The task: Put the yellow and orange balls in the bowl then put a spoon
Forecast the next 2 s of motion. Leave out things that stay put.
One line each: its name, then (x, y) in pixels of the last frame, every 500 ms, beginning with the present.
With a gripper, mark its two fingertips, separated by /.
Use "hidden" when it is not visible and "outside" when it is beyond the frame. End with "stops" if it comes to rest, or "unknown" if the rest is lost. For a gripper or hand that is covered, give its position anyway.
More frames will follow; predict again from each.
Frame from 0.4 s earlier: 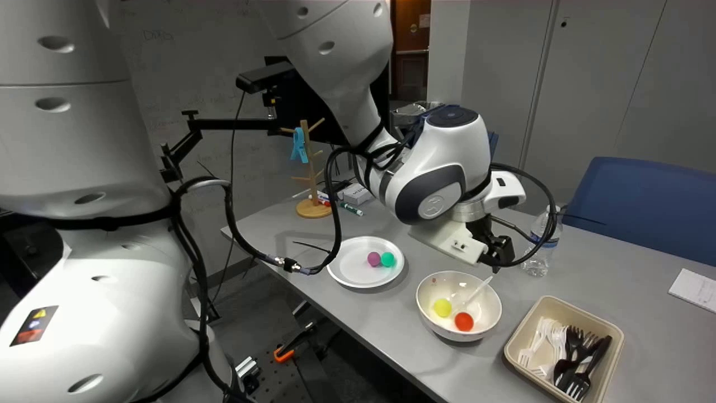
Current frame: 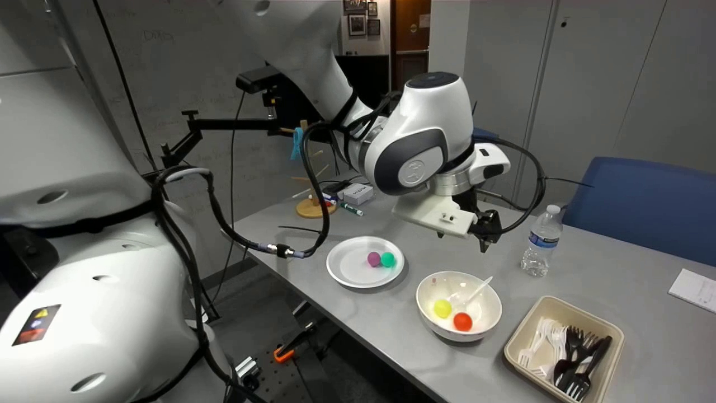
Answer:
gripper: (483, 249)/(444, 236) (467, 230)/(427, 222) stops

